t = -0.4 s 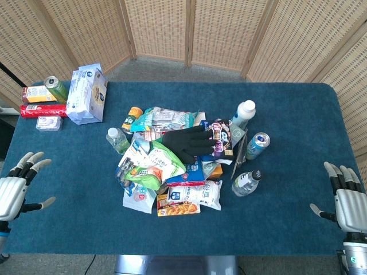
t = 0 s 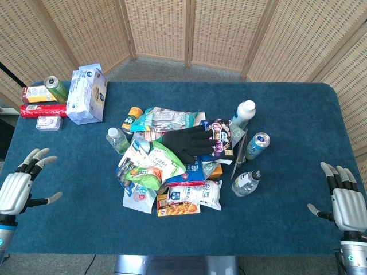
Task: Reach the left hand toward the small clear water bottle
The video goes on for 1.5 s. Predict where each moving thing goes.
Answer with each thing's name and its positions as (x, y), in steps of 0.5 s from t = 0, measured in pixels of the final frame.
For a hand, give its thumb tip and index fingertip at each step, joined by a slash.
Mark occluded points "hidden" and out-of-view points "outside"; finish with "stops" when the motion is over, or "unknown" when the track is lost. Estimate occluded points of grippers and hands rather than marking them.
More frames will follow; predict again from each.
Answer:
left hand: (62, 194)/(57, 158) (95, 169)/(86, 133) (115, 156)/(107, 122) (123, 149)/(117, 125)

